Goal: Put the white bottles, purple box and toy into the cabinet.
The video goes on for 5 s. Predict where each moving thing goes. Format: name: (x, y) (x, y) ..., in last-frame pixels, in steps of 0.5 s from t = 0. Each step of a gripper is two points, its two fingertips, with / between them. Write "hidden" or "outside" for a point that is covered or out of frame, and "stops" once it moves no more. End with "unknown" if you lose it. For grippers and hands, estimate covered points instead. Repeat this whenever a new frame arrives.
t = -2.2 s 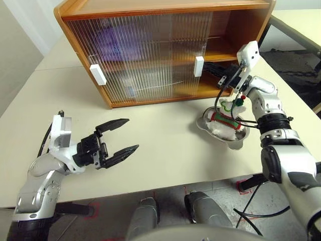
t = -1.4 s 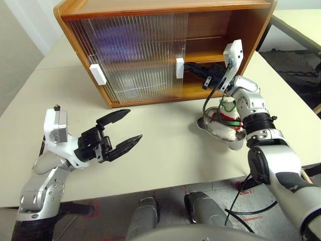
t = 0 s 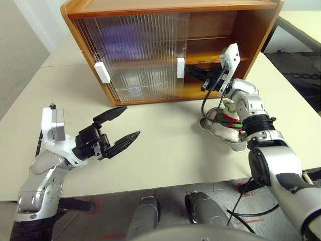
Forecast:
ribbed glass sliding door: (143, 58) (142, 58) (143, 58) (143, 58) (142, 58) (141, 58) (139, 58) (137, 58) stops
white plush toy in green sweater: (229, 121) (228, 121) (229, 121) (229, 121) (229, 121) (226, 121) (224, 120) (218, 120) (217, 121) (219, 116) (220, 93)
steel bowl with ears: (227, 127) (227, 127) (228, 127) (228, 127) (228, 127) (227, 126) (225, 126) (219, 125) stops
left gripper: (127, 107)/(140, 131) (127, 108)/(140, 132) (126, 109)/(139, 134) (125, 110)/(137, 134) (122, 108)/(134, 132) stops
right gripper: (185, 70)/(186, 67) (202, 84)/(204, 79) (225, 101)/(228, 95) (236, 117)/(244, 108) (228, 121)/(241, 113) (220, 121)/(228, 115) (211, 120)/(216, 117) (216, 118)/(218, 115) (218, 118)/(220, 115) (220, 113)/(222, 110) (222, 91)/(224, 89)

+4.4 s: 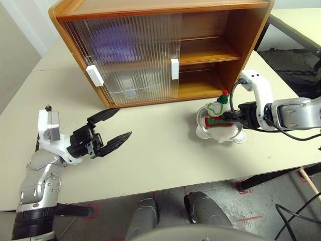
ribbed glass sliding door: (136, 59) (136, 59) (133, 59) (132, 59) (132, 59) (136, 59) (136, 59) (140, 58) (143, 59) stops
white plush toy in green sweater: (219, 120) (220, 98) (215, 56) (211, 43) (207, 40) (206, 33) (203, 34) (209, 39) (212, 39) stops
right gripper: (219, 117)/(221, 114) (222, 95)/(224, 93) (219, 55)/(221, 53) (213, 42)/(215, 40) (208, 39)/(210, 37) (206, 34)/(208, 31) (200, 33)/(206, 27) (213, 34)/(220, 30) (227, 76)/(233, 75) (233, 103)/(239, 108) (239, 131)/(244, 142)

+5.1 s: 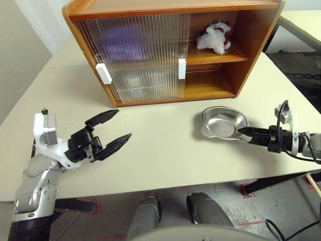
steel bowl with ears: (225, 124) (221, 116) (217, 109) (210, 99) (206, 92) (205, 85) (204, 82) (202, 79) (200, 78) (198, 75) (197, 75)
right gripper: (238, 130)/(246, 141) (237, 122)/(243, 129) (237, 115)/(240, 118) (229, 106)/(231, 109) (220, 98)/(222, 101) (215, 92)/(217, 95) (211, 85)/(213, 91) (206, 78)/(209, 88) (203, 72)/(207, 89) (203, 70)/(205, 87) (199, 73)/(200, 86)

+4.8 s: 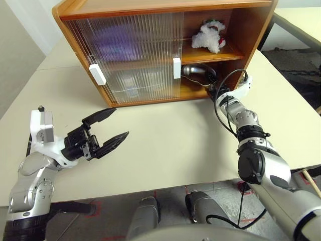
ribbed glass sliding door: (138, 59) (137, 59) (136, 58) (137, 58) (145, 58) (153, 57) (167, 57) (189, 55) (204, 54) stops
left gripper: (116, 108)/(129, 132) (116, 108)/(128, 131) (115, 108)/(128, 130) (114, 107)/(128, 129) (114, 106)/(128, 128) (114, 105)/(128, 127) (114, 103)/(128, 126) (114, 103)/(128, 126) (115, 103)/(128, 125) (114, 104)/(127, 126) (96, 118)/(114, 131)
right gripper: (206, 71)/(206, 87) (190, 75)/(191, 84) (174, 78)/(176, 80) (161, 79)/(164, 77) (169, 72)/(171, 71) (177, 66)/(179, 64) (189, 62)/(192, 61) (211, 59)/(213, 57) (226, 59)/(228, 57) (226, 66)/(228, 64) (207, 95)/(210, 92)

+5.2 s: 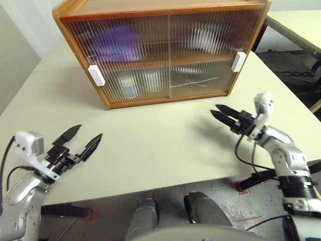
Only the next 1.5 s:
ribbed glass sliding door: (206, 55) (209, 55) (212, 54) (213, 54)
white plush toy in green sweater: (204, 38) (207, 38) (210, 37) (212, 37)
left gripper: (81, 125)/(102, 133) (64, 120)/(89, 124) (47, 115)/(75, 115) (41, 112)/(70, 110)
right gripper: (210, 110)/(216, 105) (234, 100)/(243, 96) (257, 89)/(271, 87) (266, 84)/(281, 82)

